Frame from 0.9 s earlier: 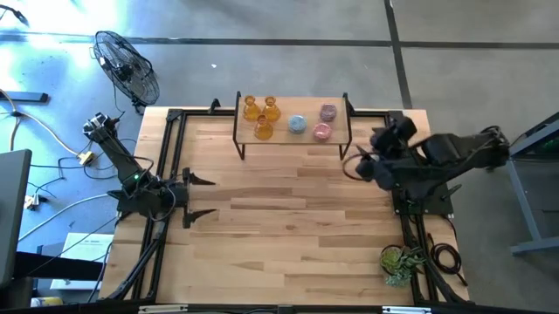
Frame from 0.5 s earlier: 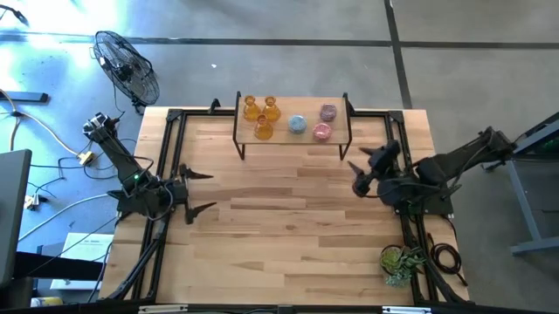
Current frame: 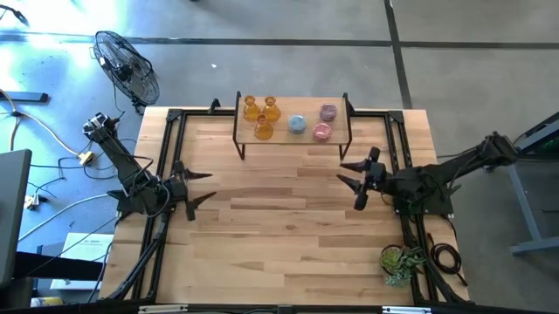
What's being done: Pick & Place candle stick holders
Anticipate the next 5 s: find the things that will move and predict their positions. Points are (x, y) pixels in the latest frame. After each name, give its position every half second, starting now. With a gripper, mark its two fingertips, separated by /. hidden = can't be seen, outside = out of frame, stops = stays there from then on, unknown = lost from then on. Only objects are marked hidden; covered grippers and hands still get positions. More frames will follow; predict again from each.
robot's left gripper: (213, 176)/(217, 193) (215, 187)/(215, 187) (217, 184)/(218, 184) (225, 181)/(225, 181) (225, 184)/(225, 184) (225, 183)/(225, 184) (228, 178)/(228, 187) (228, 177)/(228, 192) (221, 186)/(221, 187) (215, 184)/(215, 184) (218, 190)/(218, 190)
robot's right gripper: (336, 175)/(339, 165) (335, 187)/(335, 184) (343, 179)/(343, 178) (352, 175)/(352, 175) (351, 181)/(351, 177) (351, 184)/(350, 174) stops

